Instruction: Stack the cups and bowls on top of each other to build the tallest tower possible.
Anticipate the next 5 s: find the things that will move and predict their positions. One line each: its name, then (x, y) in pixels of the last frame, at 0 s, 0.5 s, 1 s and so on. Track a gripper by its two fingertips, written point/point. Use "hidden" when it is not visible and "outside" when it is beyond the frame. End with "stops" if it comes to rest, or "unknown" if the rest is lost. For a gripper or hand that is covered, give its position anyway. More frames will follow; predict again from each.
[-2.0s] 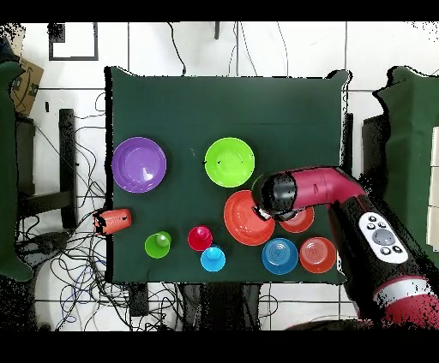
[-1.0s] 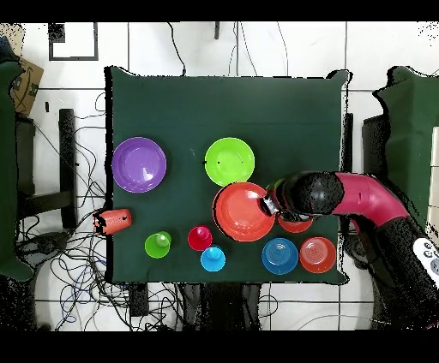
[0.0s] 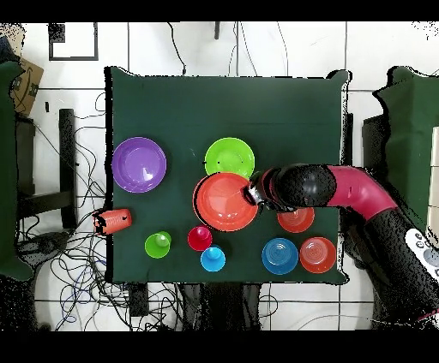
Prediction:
large orange bowl: (226, 202) (226, 201) (226, 201) (226, 201) (224, 201) (222, 201) (220, 201) (217, 198) stops
gripper: (247, 187)/(247, 187) (246, 185)/(246, 185) (246, 185)/(246, 185) (246, 185)/(246, 185) (245, 185)/(245, 185) (243, 185)/(243, 185) (241, 185)/(241, 185) (236, 182)/(236, 182) stops

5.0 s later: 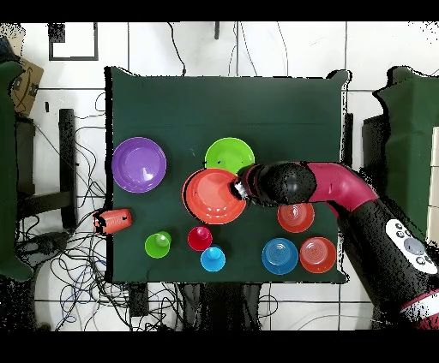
large orange bowl: (215, 196) (211, 197) (208, 193) (208, 179) (215, 162) (223, 152) (227, 153) (231, 162) (231, 163) (230, 165) (224, 167)
gripper: (235, 179)/(235, 179) (229, 180)/(229, 180) (228, 178)/(228, 178) (225, 163)/(225, 163) (235, 146)/(235, 146) (245, 134)/(245, 134) (248, 138)/(248, 138) (252, 148)/(252, 148) (252, 149)/(252, 149) (251, 150)/(251, 150) (244, 155)/(244, 155)

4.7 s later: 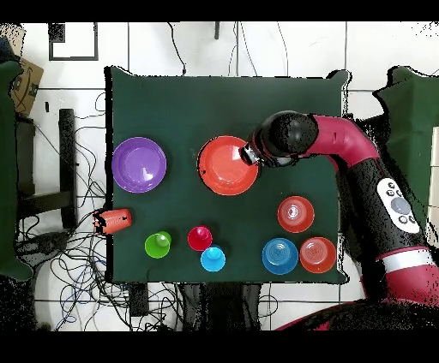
large orange bowl: (228, 166) (223, 168) (224, 165) (225, 153) (221, 142) (218, 139) (219, 141) (222, 143) (231, 142) (235, 142) (233, 149)
gripper: (249, 152)/(249, 152) (243, 155)/(243, 155) (243, 155)/(243, 155) (246, 141)/(246, 141) (241, 126)/(241, 126) (238, 126)/(238, 126) (238, 128)/(238, 128) (243, 133)/(243, 133) (253, 129)/(253, 129) (257, 130)/(257, 130) (254, 137)/(254, 137)

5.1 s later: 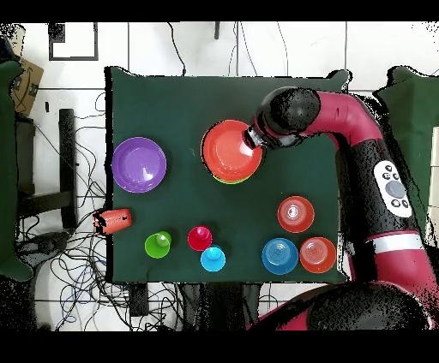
large orange bowl: (233, 151) (233, 156) (233, 157) (228, 156) (217, 155) (210, 158) (210, 160) (211, 162) (217, 166) (224, 170) (226, 171)
gripper: (253, 138)/(253, 138) (254, 145)/(254, 145) (255, 144)/(255, 144) (248, 144)/(248, 144) (237, 144)/(237, 144) (230, 146)/(230, 146) (230, 149)/(230, 149) (231, 151)/(231, 151) (235, 153)/(235, 153) (239, 154)/(239, 154) (241, 154)/(241, 154)

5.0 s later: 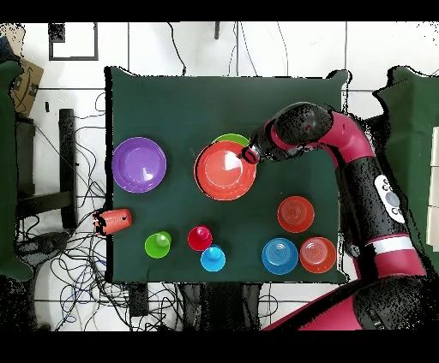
large orange bowl: (226, 171) (228, 170) (235, 165) (238, 161) (239, 160) (239, 158) (240, 149) (241, 145) (241, 145) (240, 146) (240, 149)
gripper: (241, 154)/(241, 154) (243, 154)/(243, 154) (250, 149)/(250, 149) (256, 144)/(256, 144) (256, 144)/(256, 144) (256, 143)/(256, 143) (258, 133)/(258, 133) stops

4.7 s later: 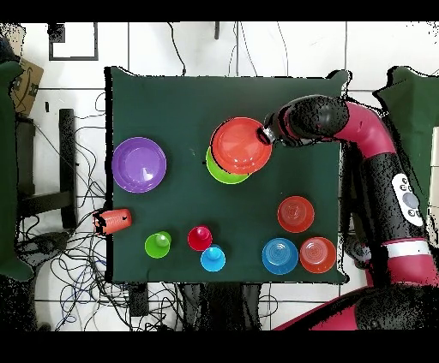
large orange bowl: (241, 146) (239, 151) (237, 157) (235, 160) (233, 161) (226, 162) (217, 164) (220, 161) (222, 158) (223, 160) (224, 163)
gripper: (259, 130)/(259, 130) (258, 132)/(258, 132) (253, 141)/(253, 141) (252, 143)/(252, 143) (251, 144)/(251, 144) (244, 145)/(244, 145) (234, 148)/(234, 148) (237, 145)/(237, 145) (240, 143)/(240, 143) (240, 145)/(240, 145) (239, 147)/(239, 147)

